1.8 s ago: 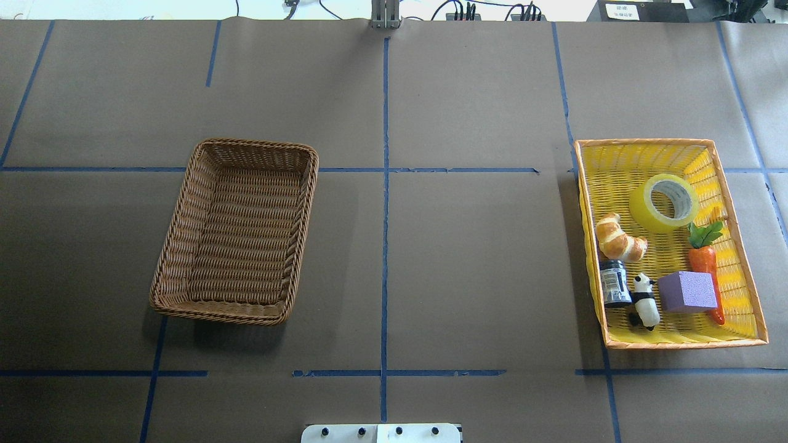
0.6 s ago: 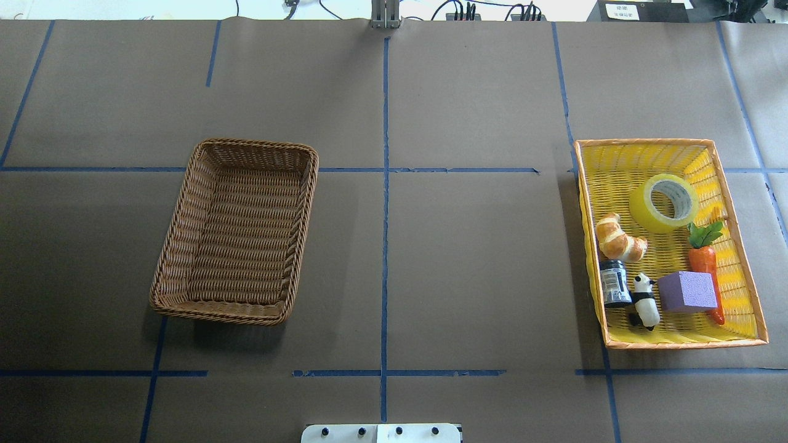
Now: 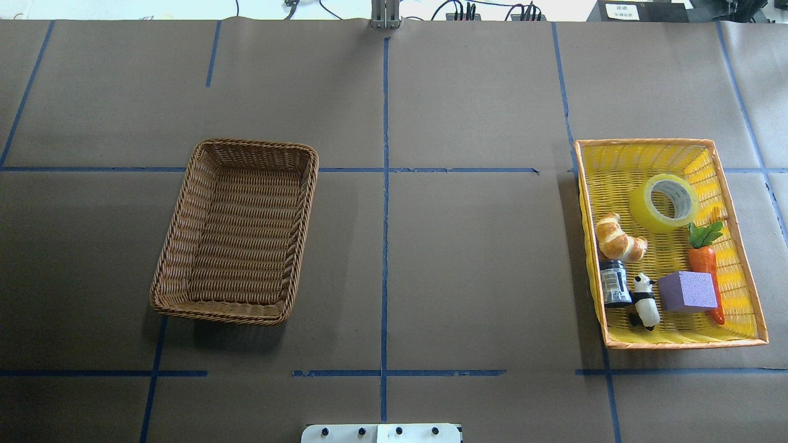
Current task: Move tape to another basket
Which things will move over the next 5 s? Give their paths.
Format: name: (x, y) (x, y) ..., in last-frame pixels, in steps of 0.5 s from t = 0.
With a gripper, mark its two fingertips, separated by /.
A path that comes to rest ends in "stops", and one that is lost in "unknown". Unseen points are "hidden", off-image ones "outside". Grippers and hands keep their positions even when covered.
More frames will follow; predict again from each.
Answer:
yellow tape roll: (664, 203) (664, 203) (664, 203) (664, 203) (664, 203) (664, 203) (663, 204) (661, 192) (644, 163) (598, 133) (554, 135)
robot's left gripper: outside outside outside outside outside outside outside outside outside outside (55, 136)/(84, 121)
robot's right gripper: outside outside (774, 188)/outside (698, 181)/(741, 174) (673, 189)/(711, 183) (672, 195)/(704, 190) (669, 202)/(698, 198) (678, 202)/(686, 200) (669, 161)/(677, 162) (617, 145)/(625, 149) (569, 155)/(575, 162)

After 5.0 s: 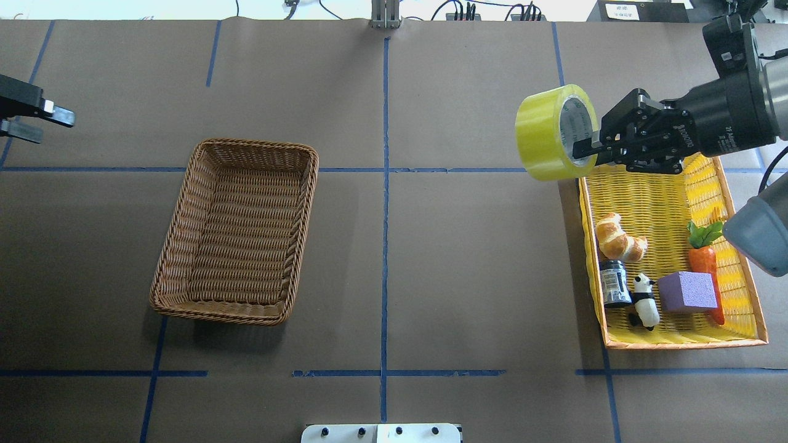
yellow tape roll: (558, 133) (500, 171) (448, 213) (420, 222) (399, 217) (379, 214) (369, 220) (366, 219) (358, 215) (341, 207) (315, 190)
robot's left gripper: (47, 136)/(76, 121) (156, 130)/(180, 102) (271, 158)/(281, 109) (319, 185)/(307, 119) (334, 205)/(317, 131) (350, 208)/(333, 133) (358, 210)/(345, 144) (366, 200)/(360, 165) (356, 182)/(356, 181) (338, 176)/(338, 175) (303, 156)/(303, 156)
robot's right gripper: (572, 153)/(578, 161) (513, 192)/(517, 200) (458, 243)/(460, 251) (408, 240)/(409, 251) (399, 235)/(400, 247) (391, 243)/(393, 254) (380, 249)/(382, 260) (379, 250)/(381, 261) (390, 232)/(396, 276) (451, 230)/(446, 280) (501, 193)/(492, 240)

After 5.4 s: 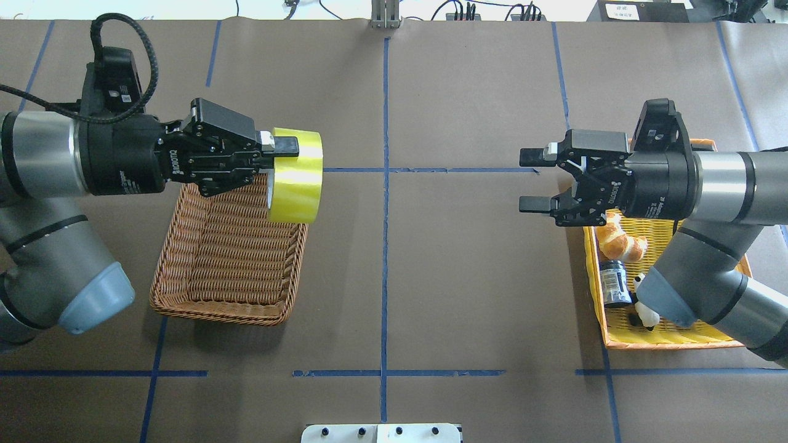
yellow tape roll: (294, 176) (252, 164) (212, 203) (224, 224) (233, 233) (239, 239) stops
robot's left gripper: (281, 140)/(282, 140) (234, 138)/(234, 137) (238, 192)/(238, 192) (253, 213)/(253, 213) (263, 220)/(263, 220) (267, 230)/(268, 230) (262, 233)/(276, 229) (219, 179)/(270, 170) (97, 120)/(155, 126) outside outside
robot's right gripper: (521, 153)/(525, 192) (524, 141)/(538, 176) (528, 135)/(542, 170) (529, 134)/(544, 169) (529, 133)/(544, 168) (528, 135)/(543, 170) (523, 137)/(539, 171) (543, 120)/(562, 155) (623, 93)/(654, 118) (731, 128)/(777, 133) outside

